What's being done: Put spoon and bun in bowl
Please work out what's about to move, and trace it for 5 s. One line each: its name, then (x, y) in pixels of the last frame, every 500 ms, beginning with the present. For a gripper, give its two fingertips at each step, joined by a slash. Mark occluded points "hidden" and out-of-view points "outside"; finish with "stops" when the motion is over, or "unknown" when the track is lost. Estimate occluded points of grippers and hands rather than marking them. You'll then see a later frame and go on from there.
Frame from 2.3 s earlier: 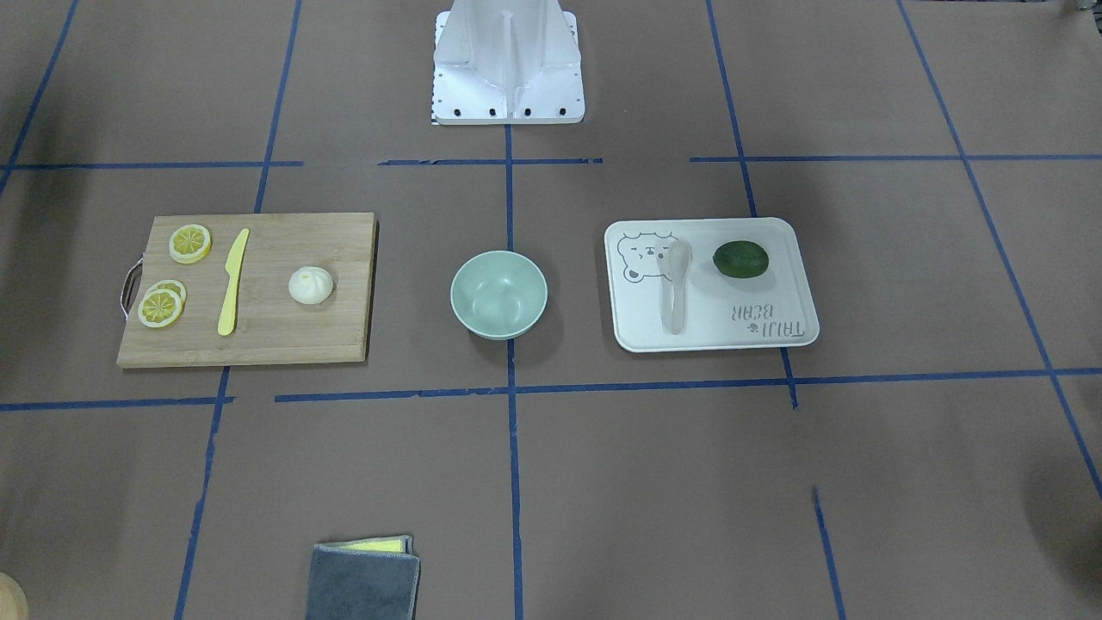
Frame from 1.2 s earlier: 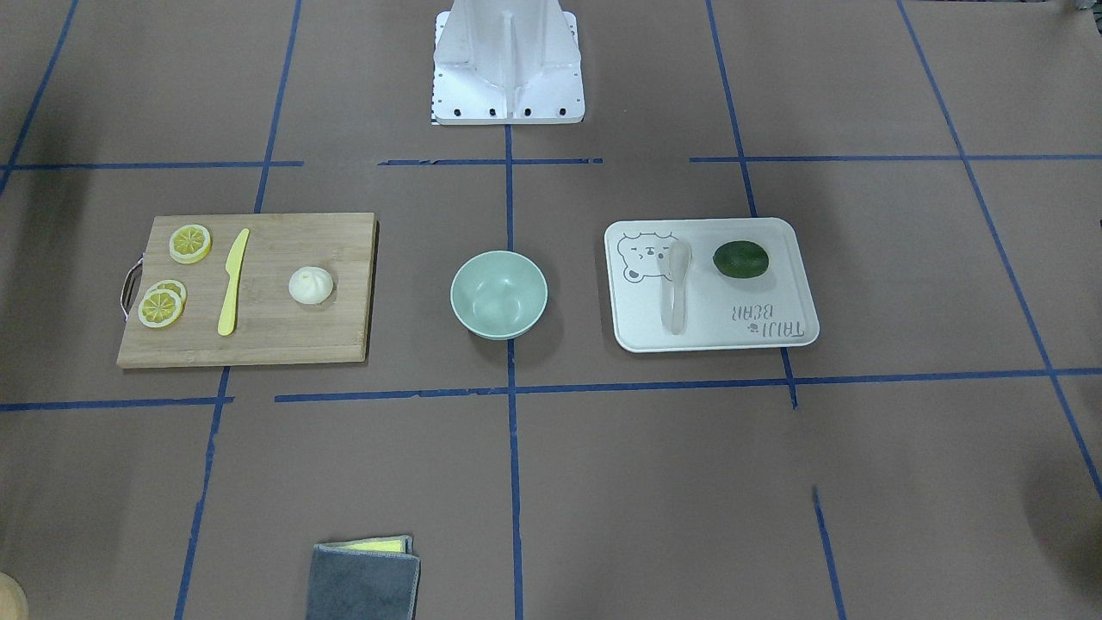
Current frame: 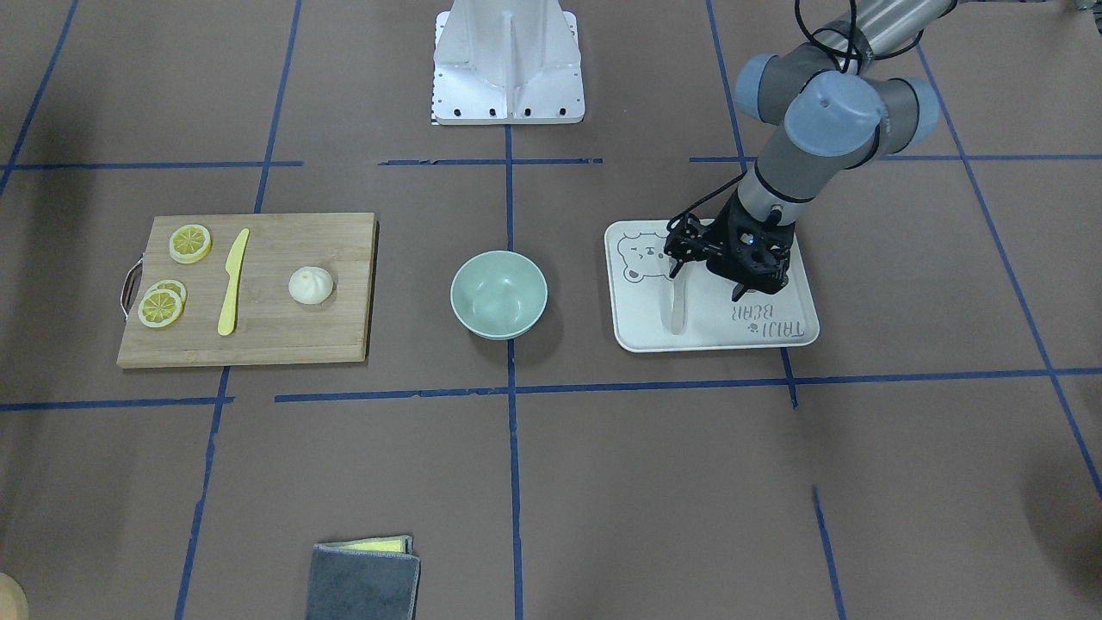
white spoon: (675, 282) (675, 282) (675, 282) (667, 281) (646, 277) (594, 282) (525, 292) (493, 310) stops
robot's left gripper: (733, 298)/(676, 276) (717, 310)/(663, 293) (709, 310)/(662, 295) (685, 305)/(676, 302) (658, 291)/(654, 290) (566, 285)/(562, 284) (501, 298)/(496, 296) (514, 305)/(473, 290) (575, 319)/(525, 303) (735, 330)/(682, 312) (891, 313)/(827, 289)
robot's right gripper: outside outside outside outside outside outside outside outside (6, 231)/outside (157, 252)/(95, 261) (317, 263)/(259, 266)

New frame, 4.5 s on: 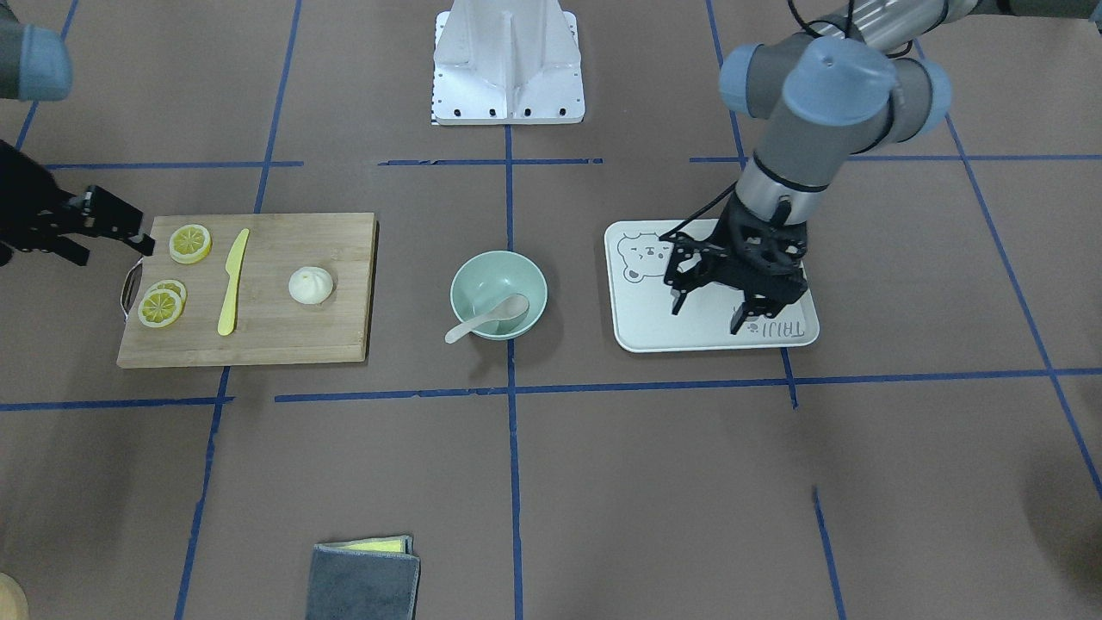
white bun: (310, 284) (310, 284) (310, 284) (310, 284) (310, 284) (351, 278) (395, 271) (428, 268) (453, 268) (479, 267) (510, 286)
robot's left gripper: (731, 330)/(678, 313) (890, 313)/(826, 289) (905, 312)/(837, 286) (903, 312)/(835, 285) (901, 312)/(832, 285) (901, 312)/(832, 285) (907, 309)/(837, 282) (913, 307)/(840, 279) stops
robot's right gripper: (152, 252)/(91, 261) (316, 263)/(257, 266) (344, 265)/(285, 266) (344, 274)/(286, 272) (337, 282)/(282, 280) (322, 287)/(301, 286) (369, 274)/(361, 274) (485, 262)/(477, 262) (512, 271)/(505, 271) (529, 269)/(484, 267) (535, 264)/(475, 262)

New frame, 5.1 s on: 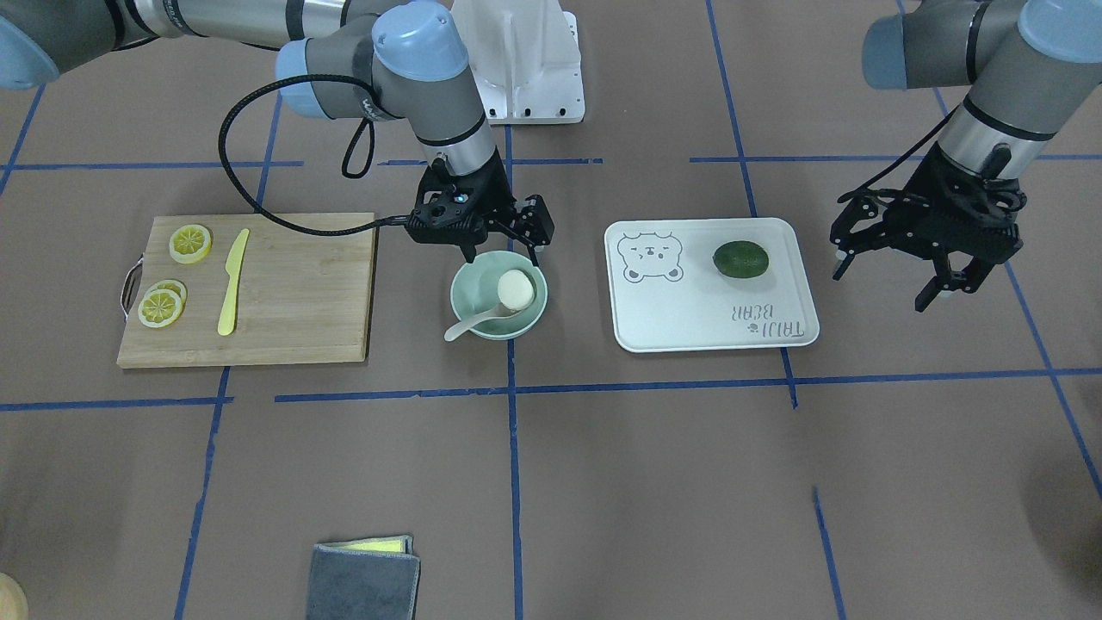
robot's left gripper: (916, 306)/(840, 278) (944, 306)/(869, 277) (1055, 314)/(973, 283) outside/(1095, 274) outside outside/(1094, 233) outside/(1095, 234) outside/(1095, 228) stops
robot's right gripper: (534, 264)/(474, 262) (431, 260)/(371, 257) (207, 275)/(139, 277) outside outside outside outside outside outside outside outside

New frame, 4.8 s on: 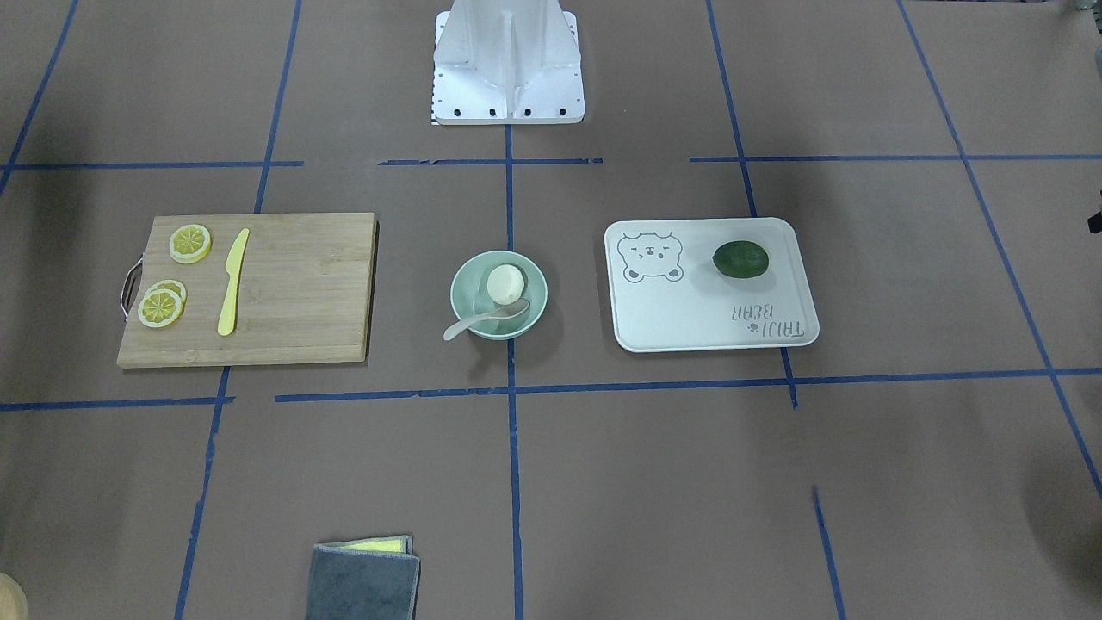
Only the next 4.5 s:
robot's left gripper: outside/(1093, 227) outside/(1094, 226) outside/(1095, 226) outside outside stops

